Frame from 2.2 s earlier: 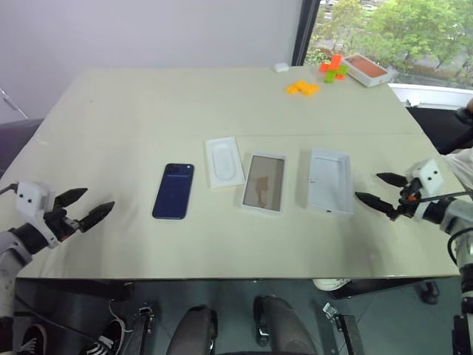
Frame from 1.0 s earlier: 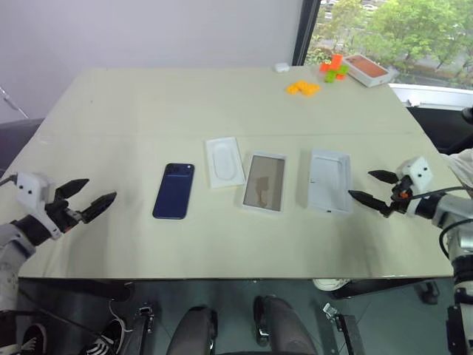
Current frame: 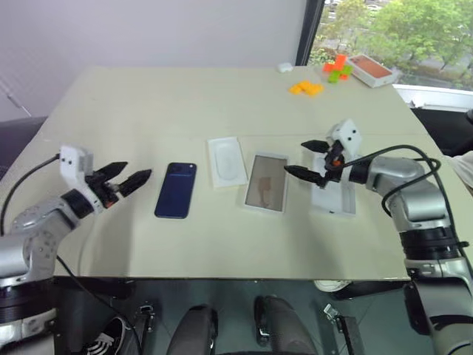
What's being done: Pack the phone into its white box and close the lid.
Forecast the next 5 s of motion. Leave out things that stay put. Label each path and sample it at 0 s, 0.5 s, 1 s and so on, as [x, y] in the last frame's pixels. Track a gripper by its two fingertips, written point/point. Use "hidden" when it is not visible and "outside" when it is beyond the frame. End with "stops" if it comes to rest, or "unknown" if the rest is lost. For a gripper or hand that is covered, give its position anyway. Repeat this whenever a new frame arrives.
white insert tray: [225, 162] [225, 162] [225, 162] [228, 161] [232, 161] [233, 163] [233, 163] [233, 163] [236, 163] [237, 162] [251, 166]
white box base with brown interior: [264, 183] [264, 183] [264, 183] [265, 183] [269, 183] [279, 184] stops
left gripper: [128, 162]/[152, 170] [187, 153]/[200, 157] [219, 149]/[223, 152] [225, 154]/[228, 156] [222, 159]/[224, 159] [214, 164]/[218, 162] [214, 164]/[217, 163] [219, 160]/[222, 161] [225, 168]/[228, 166] [223, 171]/[226, 169] [235, 175]/[238, 173]
right gripper: [300, 144]/[284, 167] [290, 151]/[276, 178] [287, 154]/[275, 184] [288, 152]/[275, 181] [289, 152]/[276, 181] [289, 152]/[275, 181] [289, 152]/[275, 181] [287, 152]/[273, 182] [286, 153]/[273, 182] [289, 153]/[275, 183] [304, 160]/[292, 189]

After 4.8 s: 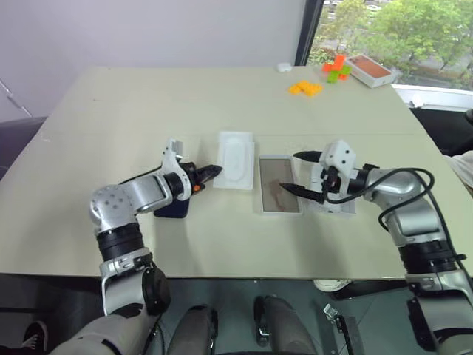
white insert tray: [234, 160] [276, 175] [275, 179] [271, 181] [269, 183] [270, 183] [270, 183] [274, 183] [284, 183] [285, 183] [280, 180]
left gripper: [220, 170]/[222, 168] [258, 182]/[261, 180] [262, 182]/[266, 179] [263, 181]/[269, 177] [257, 179]/[266, 175] [218, 169]/[231, 177] [188, 159]/[205, 178] [190, 153]/[208, 172] [189, 149]/[208, 166] stops
right gripper: [293, 155]/[279, 184] [321, 168]/[311, 195] [318, 164]/[307, 192] [316, 161]/[304, 189] [310, 161]/[298, 186] [287, 172]/[282, 184] [267, 185]/[268, 187] [277, 183]/[278, 186] [290, 180]/[290, 183] [274, 182]/[274, 184] [271, 180]/[271, 183]

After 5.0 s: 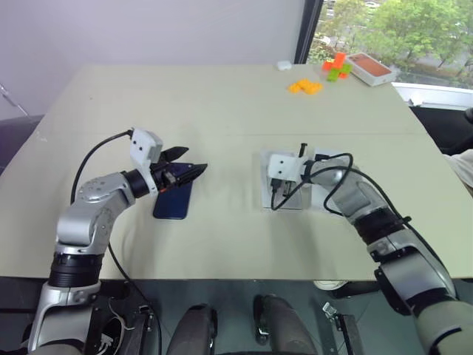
dark blue phone: [174, 191] [174, 191] [174, 191] [174, 191] [174, 191] [174, 191] [174, 191] [174, 191] [174, 191] [178, 190] [183, 189]
white insert tray: [280, 180] [275, 179] [272, 180] [271, 184] [270, 187] [266, 198] stops
white box base with brown interior: [281, 181] [275, 181] [272, 182] [271, 185] [270, 188] [266, 200] stops
left gripper: [189, 149]/[208, 164] [187, 149]/[206, 164] [185, 149]/[204, 165] [184, 149]/[203, 165] [183, 150]/[202, 166] [183, 150]/[201, 166] [165, 155]/[185, 169] [152, 163]/[155, 164] [167, 172]/[172, 171] [176, 178]/[182, 176] [186, 185]/[193, 181]
right gripper: [271, 180]/[271, 183] [263, 180]/[264, 183] [272, 180]/[268, 205] [272, 195]/[269, 218] [271, 207]/[269, 220] [266, 219]/[266, 236] [251, 168]/[245, 200] [208, 155]/[209, 157] [200, 182]/[200, 185] stops

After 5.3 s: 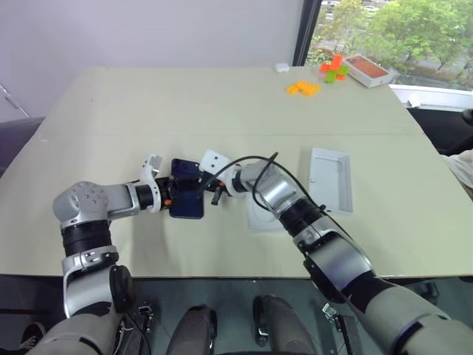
dark blue phone: [186, 189] [186, 190] [187, 192] [184, 182] [227, 172] [248, 180] [258, 187] [255, 191] [253, 184] [250, 186] [265, 187]
left gripper: [192, 190]/[200, 185] [189, 192]/[194, 190] [190, 196]/[193, 194] [188, 186]/[191, 184] [231, 176]/[234, 174] [251, 183]/[254, 181] [258, 191]/[261, 189] [261, 192]/[272, 184] [262, 185]/[275, 174] [257, 187]/[271, 177] [253, 183]/[268, 167]
right gripper: [197, 180]/[197, 183] [199, 182]/[200, 184] [201, 182]/[201, 184] [223, 158]/[216, 173] [280, 176]/[277, 203] [298, 181]/[294, 210] [296, 179]/[291, 207] [294, 178]/[289, 206] [289, 178]/[284, 206] [285, 174]/[279, 201] [283, 175]/[278, 202]

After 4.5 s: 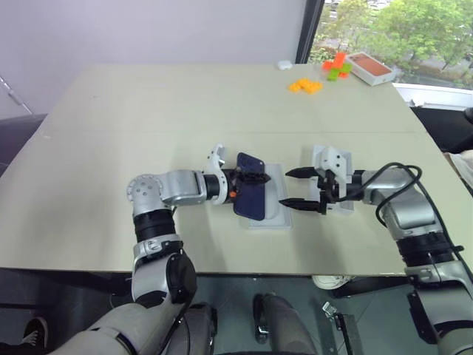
dark blue phone: [250, 186] [265, 187] [267, 195] stops
left gripper: [257, 187]/[271, 177] [253, 183]/[268, 167] [250, 170]/[265, 168] [189, 162]/[205, 174] [210, 166]/[212, 167] [197, 167]/[207, 183] [189, 162]/[204, 187] [188, 158]/[204, 184] [188, 158]/[205, 182] [199, 165]/[212, 184] [217, 178]/[223, 188]
right gripper: [285, 174]/[279, 201] [283, 175]/[278, 202] [282, 176]/[277, 203] [284, 159]/[276, 186] [276, 175]/[276, 177] [282, 173]/[282, 175] [292, 168]/[292, 170] [295, 170]/[296, 172] [295, 173]/[296, 175] [294, 176]/[295, 179] [292, 182]/[293, 184]

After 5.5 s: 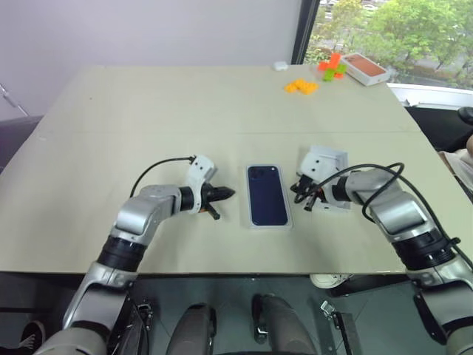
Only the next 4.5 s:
dark blue phone: [267, 195] [271, 195] [276, 196] stops
white box base with brown interior: [267, 197] [271, 197] [276, 197] stops
white box lid: [327, 178] [329, 178] [332, 178] [333, 178] [337, 178] [339, 177] [339, 177] [338, 177] stops
left gripper: [234, 191]/[235, 192] [245, 189]/[246, 191] [254, 191]/[254, 192] [257, 191]/[257, 192] [223, 171]/[233, 180] [192, 161]/[208, 179] [187, 162]/[202, 186] [188, 160]/[205, 186] [190, 162]/[207, 189] [193, 163]/[209, 192]
right gripper: [290, 187]/[290, 189] [292, 193]/[293, 195] [297, 193]/[297, 196] [299, 194]/[300, 196] [304, 169]/[299, 176] [308, 149]/[293, 168] [318, 156]/[296, 170] [327, 177]/[307, 186] [325, 179]/[312, 185] [323, 181]/[317, 184]

